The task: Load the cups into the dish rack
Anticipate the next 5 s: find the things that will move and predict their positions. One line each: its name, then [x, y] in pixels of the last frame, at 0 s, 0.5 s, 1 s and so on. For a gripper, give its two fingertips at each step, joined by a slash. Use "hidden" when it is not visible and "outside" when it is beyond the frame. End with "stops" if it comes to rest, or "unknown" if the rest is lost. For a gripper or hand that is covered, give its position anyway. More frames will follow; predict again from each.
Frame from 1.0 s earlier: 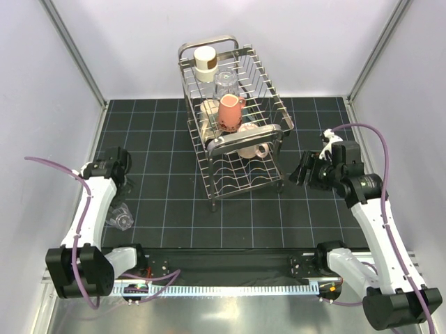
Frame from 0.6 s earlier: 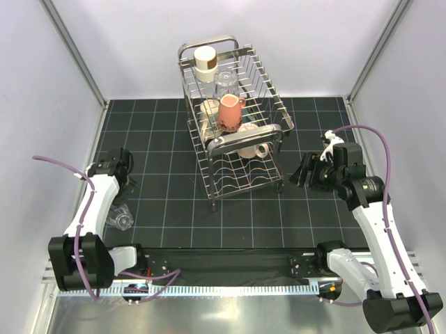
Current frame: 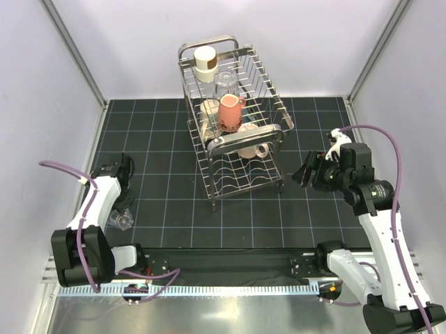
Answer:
clear glass tumbler: [119, 216] [125, 204] [143, 160] [163, 125] [197, 117] [229, 138] [247, 148] [253, 146] [263, 122] [250, 100] [256, 105]
robot's left gripper: [122, 214]/[127, 206] [126, 199]/[126, 199] [144, 152]/[144, 152] [145, 129]/[145, 129] [190, 113]/[190, 113] [216, 137]/[216, 137] [240, 152]/[240, 152] [239, 151]/[236, 155] [201, 153]/[198, 156] [199, 162]/[204, 163] [189, 164]/[195, 165]
robot's right gripper: [294, 177]/[312, 180] [297, 172]/[315, 175] [301, 164]/[316, 163] [295, 165]/[297, 153] [266, 155]/[266, 146] [249, 144]/[253, 135] [247, 139]/[249, 131] [249, 140]/[252, 133] [253, 112]/[268, 104] [233, 93]/[258, 84] [241, 94]/[264, 86]

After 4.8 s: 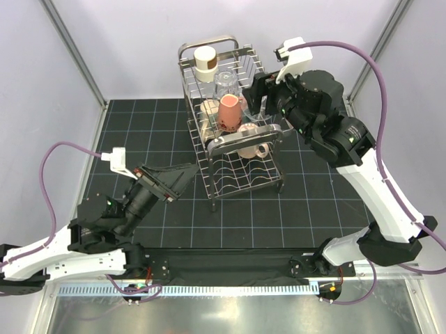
clear glass tumbler: [257, 104] [254, 108] [250, 112] stops
coral pink mug: [231, 113] [227, 112] [224, 111] stops
robot's left gripper: [193, 164]/[198, 165] [187, 166]/[194, 166] [184, 167]/[190, 167] [178, 167]/[184, 167] [178, 169]/[183, 168] [178, 171]/[184, 170] [178, 173]/[188, 171] [153, 161]/[175, 157] [134, 150]/[155, 138] [145, 153]/[150, 147] [175, 178]/[174, 184]
robot's right gripper: [245, 90]/[269, 83] [238, 102]/[260, 93] [235, 110]/[257, 101] [235, 110]/[257, 102] [237, 109]/[258, 101] [237, 109]/[258, 101] [236, 105]/[264, 95] [285, 82]/[318, 77] [312, 120]/[341, 121] [301, 165]/[325, 163] [305, 178]/[325, 183]

